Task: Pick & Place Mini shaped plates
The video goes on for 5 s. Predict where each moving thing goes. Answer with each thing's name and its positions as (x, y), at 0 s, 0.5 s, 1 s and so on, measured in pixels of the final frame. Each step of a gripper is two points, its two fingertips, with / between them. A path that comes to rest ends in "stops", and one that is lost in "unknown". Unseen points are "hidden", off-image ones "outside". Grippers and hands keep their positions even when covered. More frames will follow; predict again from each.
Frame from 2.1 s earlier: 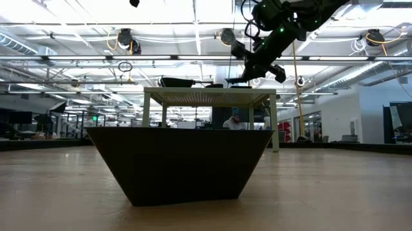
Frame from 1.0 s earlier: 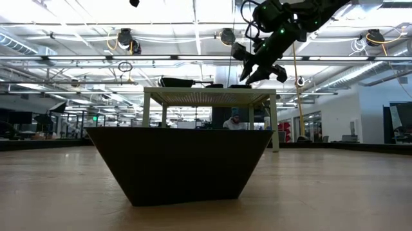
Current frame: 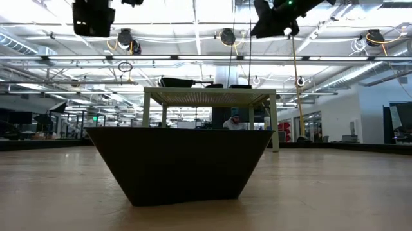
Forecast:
black square bowl: hidden hidden hidden hidden (59, 31) (160, 29) (179, 44) (177, 57) (176, 65) (178, 72) (180, 79)
robot's left gripper: (106, 38)/(108, 18) outside outside outside (7, 94)/(7, 94) (169, 25)/(170, 24) (171, 49)/(171, 49) (165, 54)/(166, 54) (165, 64)/(166, 64) (168, 70)/(169, 70) (167, 71)/(172, 69)
robot's right gripper: (251, 34)/(257, 36) (253, 40)/(258, 41) (254, 42)/(259, 43) (254, 43)/(259, 44) (255, 43)/(259, 44) (255, 43)/(259, 43) (257, 45)/(262, 45) (259, 47)/(265, 47) stops

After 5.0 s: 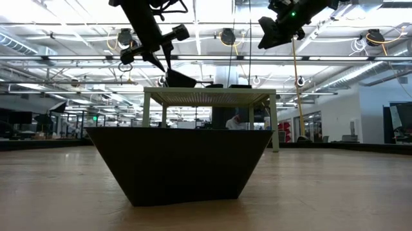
black square bowl: (181, 164) (181, 164) (181, 164) (181, 164) (181, 164) (181, 164) (182, 164) (190, 165) (203, 166) stops
robot's left gripper: (167, 71)/(172, 69) (179, 54)/(188, 49) (194, 42)/(202, 33) (194, 41)/(199, 27) (160, 68)/(156, 51) (179, 116)/(181, 94) (174, 154)/(178, 143) (188, 131)/(189, 129) (184, 136)/(187, 130) (184, 135)/(187, 130) (173, 139)/(182, 120)
robot's right gripper: (259, 47)/(265, 47) (262, 54)/(267, 54) (278, 39)/(281, 45) (309, 9)/(308, 24) outside/(299, 15) (303, 0)/(300, 15) (305, 2)/(300, 16) (306, 3)/(300, 17) (311, 25)/(306, 37) (304, 46)/(301, 56) (302, 35)/(300, 44)

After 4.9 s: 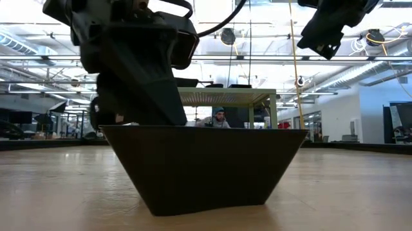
black square bowl: (205, 166) (212, 165) (241, 133) (245, 24) (190, 27) (187, 52) (182, 63) (181, 75) (182, 81) stops
robot's left gripper: (178, 136)/(183, 124) (169, 152)/(179, 127) (191, 133)/(192, 132) (228, 32)/(229, 31) (175, 30)/(175, 30) (176, 52)/(177, 51) (169, 64)/(169, 64) (168, 71)/(170, 70) (172, 71)/(179, 67) (202, 42)/(210, 29) (211, 26)/(218, 9)
robot's right gripper: (302, 37)/(299, 46) (302, 35)/(300, 43) (302, 35)/(300, 44) (300, 30)/(297, 39) outside/(272, 3) (268, 7)/(270, 10) (272, 7)/(275, 10) (272, 7)/(275, 9) (272, 7)/(275, 9) (274, 21)/(276, 22) (271, 40)/(272, 44)

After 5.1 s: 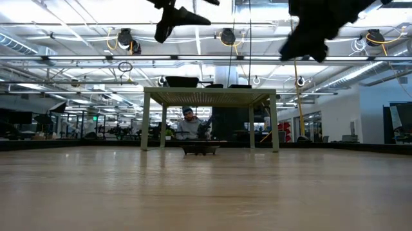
black square bowl: hidden hidden hidden hidden hidden (214, 141) (212, 144) (211, 146) (215, 119) (221, 72) (208, 67)
robot's left gripper: (213, 22)/(219, 3) (198, 22)/outside (193, 17)/outside (193, 16)/outside (193, 16)/outside (192, 19)/outside (176, 60)/(181, 44) (189, 131)/(202, 126) (193, 156)/(205, 151) (220, 88)/(221, 88) (182, 46)/(182, 46)
robot's right gripper: (278, 52)/(279, 57) outside/(408, 87) outside outside (294, 135)/(294, 135) (224, 145)/(224, 145) (218, 110)/(224, 120) (260, 42)/(258, 52) (286, 47)/(284, 53) (291, 52)/(289, 56) (282, 45)/(282, 48)

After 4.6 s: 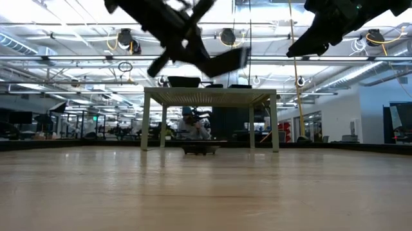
black square bowl: (223, 63) (204, 68) (186, 73) (183, 77) stops
small black plate: (200, 150) (200, 150) (200, 150) (200, 150) (200, 150) (200, 150) (200, 150) (200, 150) (200, 150) (200, 150) (201, 127)
robot's left gripper: (217, 71)/(217, 70) (180, 50)/(180, 50) (176, 70)/(176, 69) (174, 74)/(175, 74) (177, 59)/(187, 52) (199, 33)/(206, 21) outside outside outside stops
robot's right gripper: (289, 50)/(287, 54) (282, 45)/(281, 48) (278, 46)/(279, 49) (276, 45)/(278, 47) (276, 45)/(278, 47) (255, 73)/(257, 76) (205, 90)/(209, 94) (189, 130)/(195, 131) (191, 147)/(197, 146) (199, 154)/(202, 153) (196, 138)/(196, 138)

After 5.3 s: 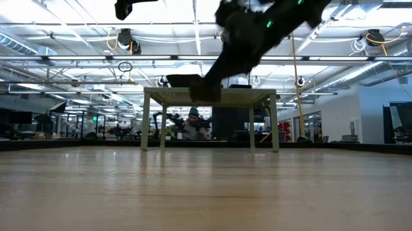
small black plate: (205, 93) (238, 58) (240, 79) (236, 82) (237, 82) (238, 82) (240, 85) stops
robot's left gripper: outside (160, 3)/outside (157, 10)/outside (156, 12)/(161, 1) (156, 12)/(161, 1) (156, 13)/(161, 1) (155, 13)/(161, 1) outside outside outside outside
robot's right gripper: (204, 87)/(204, 87) (239, 55)/(239, 55) (242, 75)/(242, 75) (240, 81)/(240, 81) (239, 79)/(239, 79) (241, 80)/(241, 80) (242, 82)/(241, 81) (250, 51)/(249, 51) (277, 6)/(277, 10) (286, 28)/(287, 32) (296, 40)/(297, 44)

